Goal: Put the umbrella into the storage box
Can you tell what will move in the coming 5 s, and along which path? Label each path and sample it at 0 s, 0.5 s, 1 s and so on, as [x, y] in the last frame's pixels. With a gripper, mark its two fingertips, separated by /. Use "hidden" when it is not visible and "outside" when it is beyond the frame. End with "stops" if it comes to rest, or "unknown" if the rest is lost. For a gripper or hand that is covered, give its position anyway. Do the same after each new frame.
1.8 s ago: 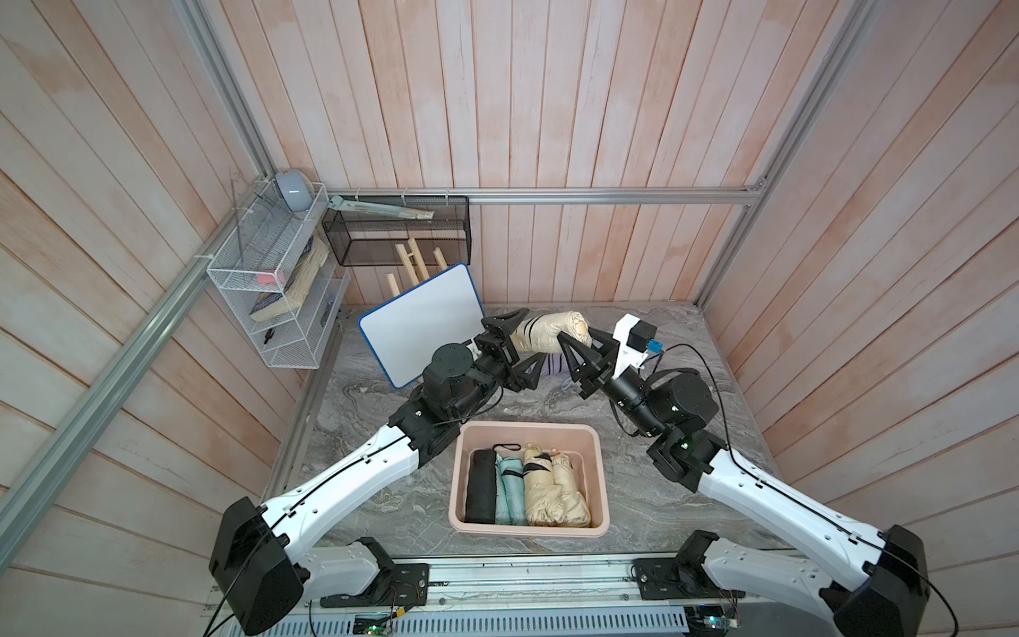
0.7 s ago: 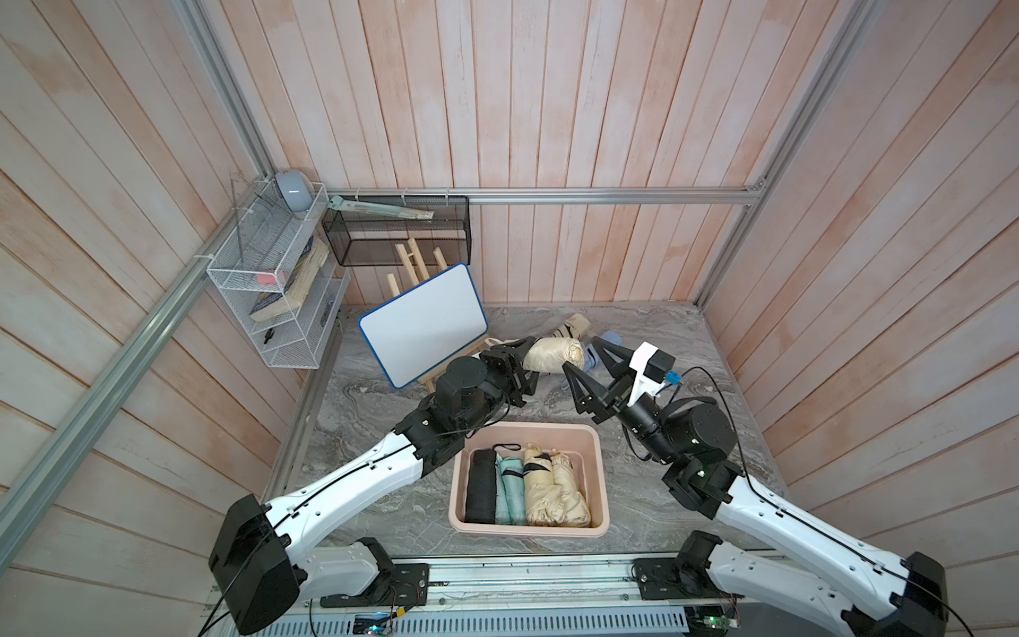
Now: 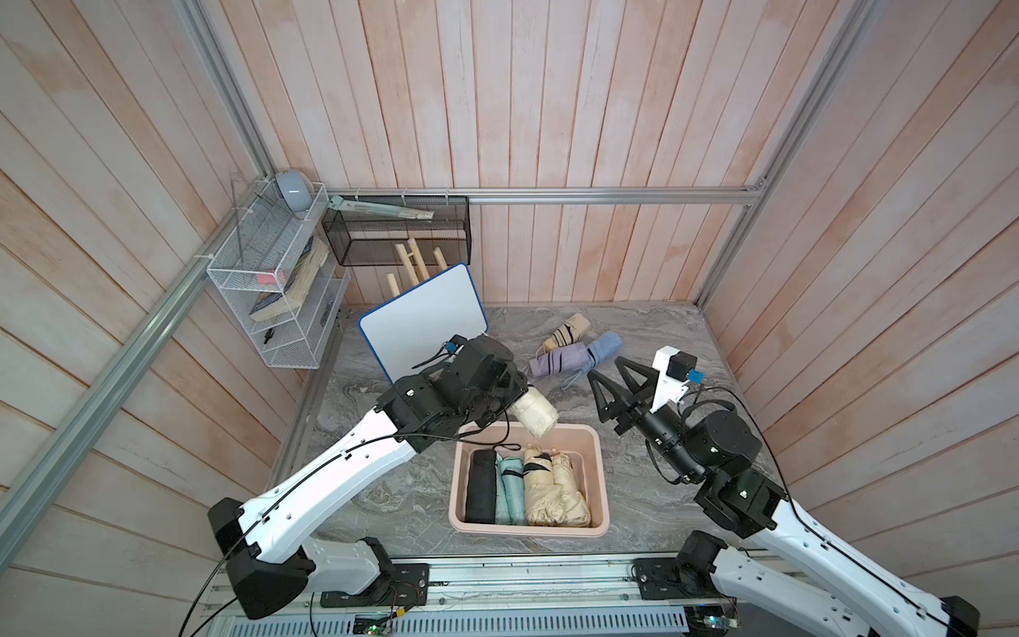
cream folded umbrella: [527, 404] [518, 455] [512, 486] stops
robot's left gripper: [508, 393]/[524, 379] [511, 445]/[534, 443] [505, 466]/[526, 469] [499, 471]/[531, 475] [501, 435]/[536, 437] [460, 382]/[496, 379] [424, 358]/[463, 351] [412, 367]/[451, 356] [406, 371]/[444, 357] [392, 373]/[431, 357] [385, 374]/[425, 356]
robot's right gripper: [590, 372]/[616, 359] [601, 376]/[627, 365] [602, 377]/[629, 366] [600, 380]/[627, 370] [578, 381]/[605, 371] [564, 344]/[590, 336] [544, 326]/[567, 311] [547, 348]/[564, 325] [558, 369]/[569, 339] [556, 374]/[564, 344] [550, 376]/[558, 348]

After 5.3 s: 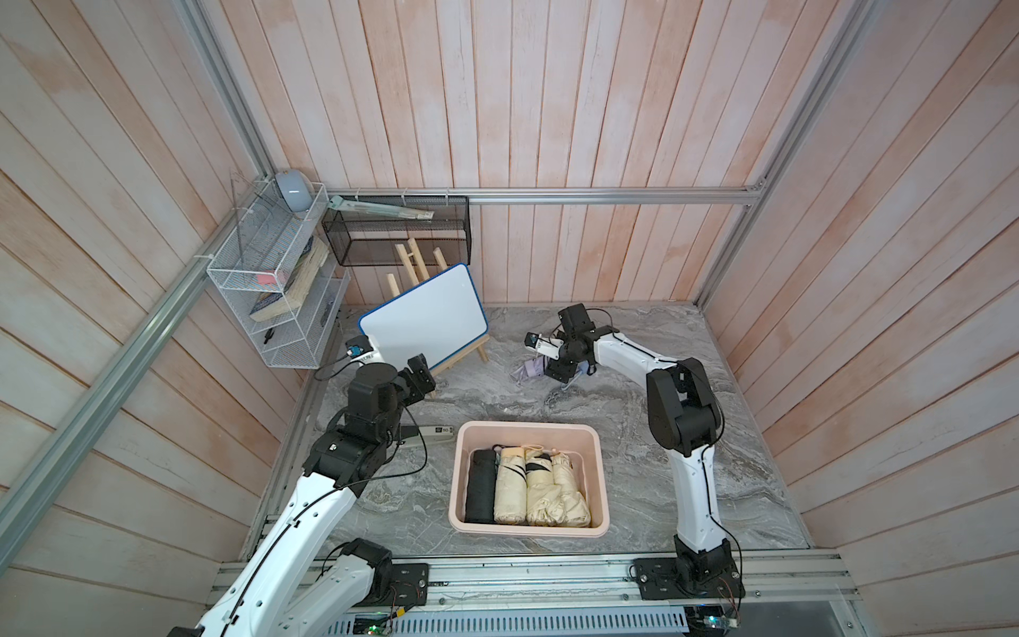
lavender folded umbrella: [554, 363] [548, 379] [549, 387] [549, 386] [548, 385] [550, 367] [542, 365] [512, 400] [500, 434] [495, 459] [487, 473]
robot's left gripper: [383, 375]/[422, 357] [373, 379]/[411, 358] [379, 387]/[415, 365] [378, 395]/[413, 373] [398, 403]/[433, 383] [408, 411]/[442, 393] [419, 418]/[451, 403] [432, 441]/[458, 429] [441, 452]/[464, 440] [443, 461]/[463, 450] [445, 461]/[463, 451]
robot's right gripper: [546, 376]/[554, 350] [538, 389]/[546, 367] [542, 401]/[553, 375] [540, 402]/[548, 377] [539, 395]/[544, 379] [540, 377]/[548, 363] [537, 366]/[550, 353] [497, 402]/[515, 392] [489, 424]/[509, 425] [489, 452]/[508, 457] [475, 461]/[498, 466]

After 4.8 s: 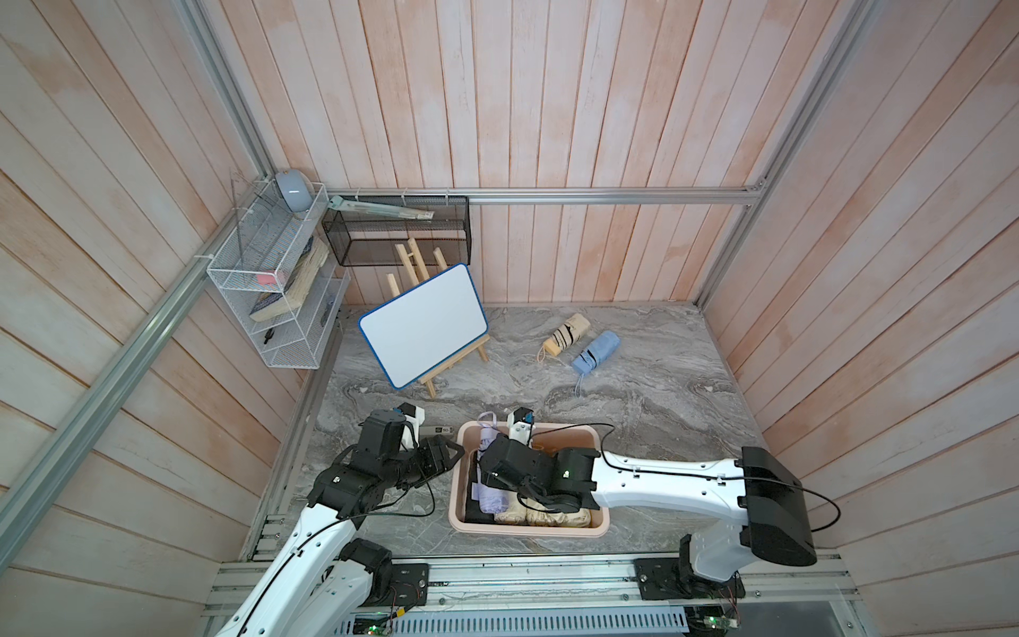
cream folded umbrella: [511, 486] [511, 486] [511, 486] [511, 485] [511, 479] [510, 467] stops
pink storage box: [529, 479] [529, 479] [529, 479] [529, 478] [529, 472] [529, 460] stops
robot's left gripper: [445, 461]/[463, 451] [445, 461]/[463, 451] [445, 459]/[464, 449] [459, 453]/[471, 448] [459, 444]/[467, 441] [451, 431]/[470, 421] [441, 393]/[465, 380] [435, 385]/[458, 371] stops
robot's right gripper: [481, 460]/[500, 464] [470, 454]/[498, 460] [509, 417]/[534, 423] [538, 398]/[561, 404] [573, 370]/[595, 377] [600, 348]/[623, 357] [599, 335]/[626, 346] [597, 319]/[626, 325] [597, 327]/[624, 326] [611, 352]/[638, 350] [608, 359]/[637, 350]

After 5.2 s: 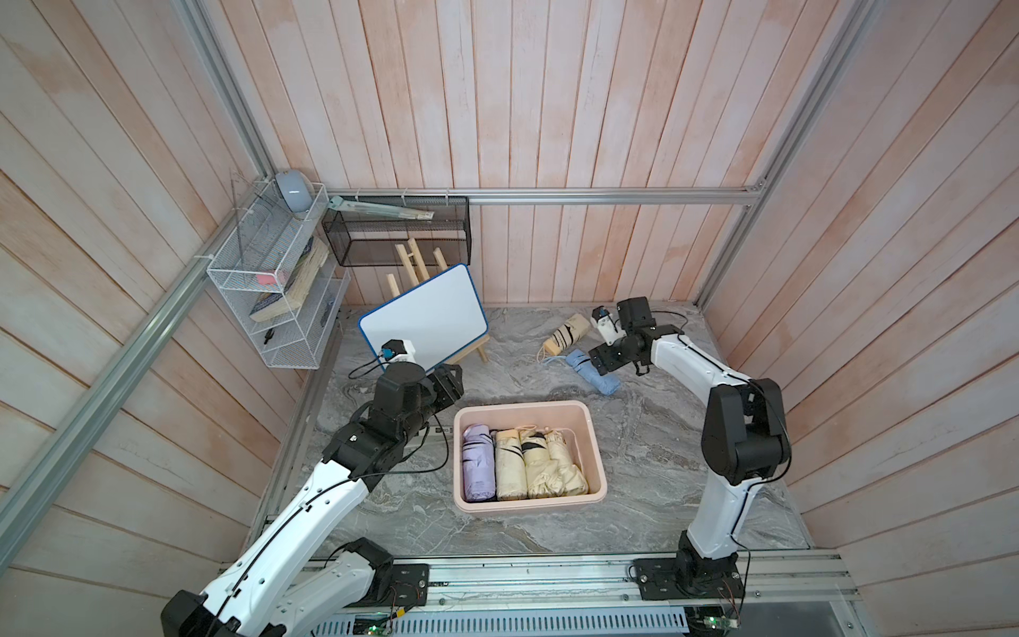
light blue folded umbrella: [592, 373] [592, 373] [601, 373] [611, 373] [598, 390] [564, 423] [556, 446] [566, 459] stops
robot's left gripper: [436, 382]/[459, 368] [433, 394]/[456, 380] [429, 403]/[453, 389] [431, 419]/[455, 405] [438, 439]/[461, 425] [447, 446]/[466, 435] [450, 448]/[465, 440] stops
robot's right gripper: [592, 362]/[618, 349] [579, 372]/[601, 356] [577, 374]/[589, 364] [590, 375]/[602, 368] [595, 371]/[610, 368] [551, 410]/[567, 410] [547, 435]/[565, 435] [554, 447]/[577, 446] [548, 401]/[581, 401] [588, 343]/[616, 349] [588, 319]/[614, 327]

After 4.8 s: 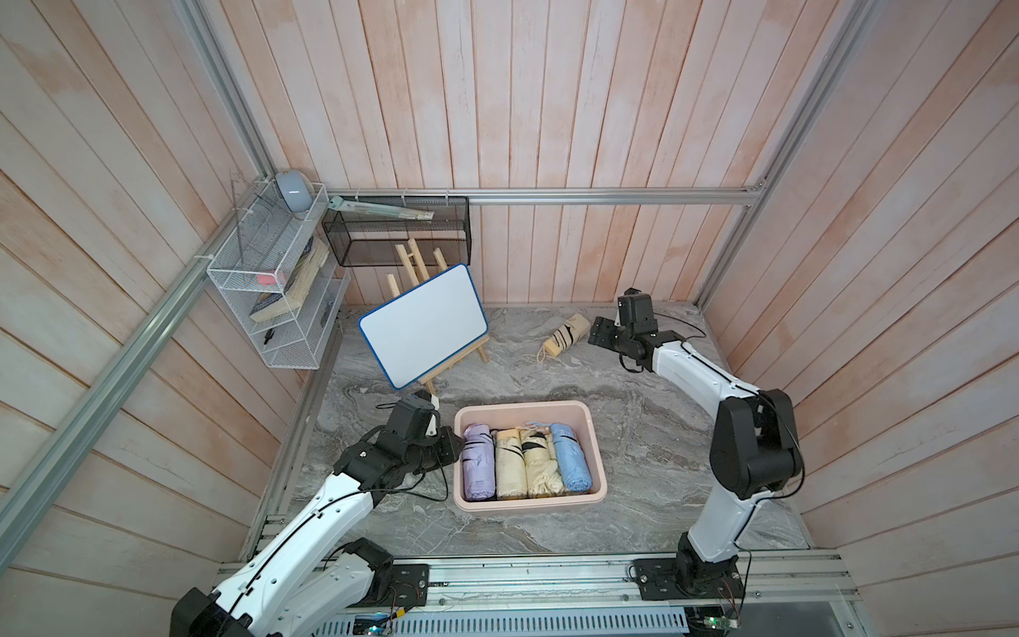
tan folded umbrella with black stripes: [565, 334] [565, 334] [565, 335] [564, 341] [564, 346] [565, 350] [567, 350] [570, 353] [573, 357] [573, 373] [573, 389]
robot's right gripper: [591, 329]/[617, 337] [580, 305]/[604, 313] [572, 307]/[595, 315] [574, 318]/[596, 324] [586, 348]/[610, 352] [572, 342]/[596, 332] [554, 350]/[575, 335] [553, 357]/[570, 344] [561, 361]/[574, 352] [580, 350]/[596, 344] [566, 368]/[584, 365]

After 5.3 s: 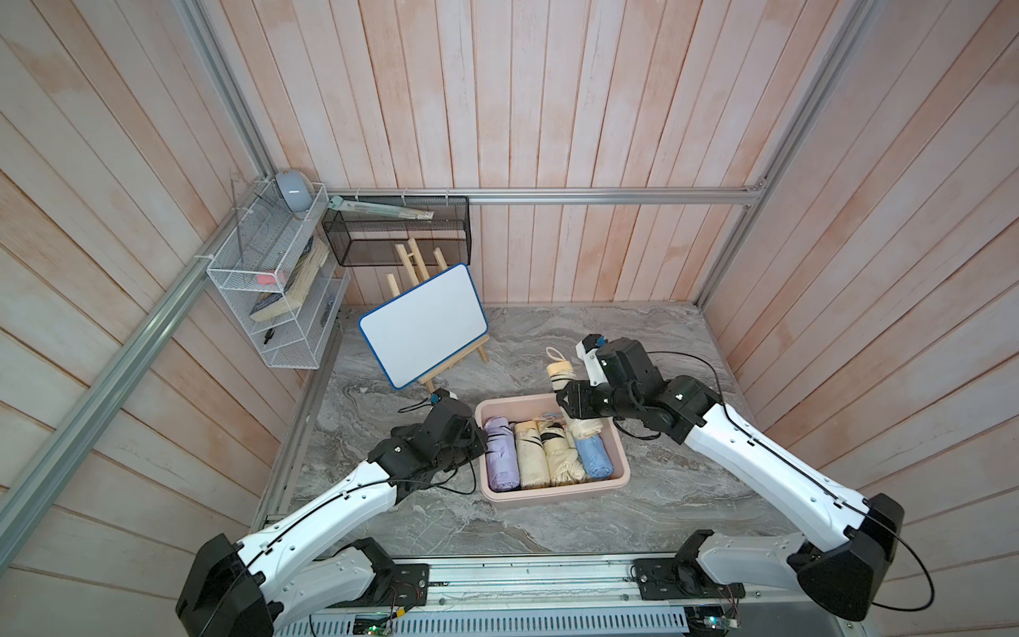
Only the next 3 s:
tan folded umbrella with black stripes: [573, 398] [575, 435] stops
robot's left gripper: [481, 438]/[486, 435] [491, 430]/[496, 427] [483, 422]/[500, 410] [439, 395]/[465, 381] [378, 389]/[418, 375] [375, 392]/[416, 388] [372, 390]/[411, 387]
robot's right gripper: [558, 398]/[577, 397] [559, 432]/[578, 432] [553, 426]/[582, 425] [577, 376]/[612, 376] [662, 380]/[701, 392] [659, 385]/[695, 393] [654, 386]/[692, 391]

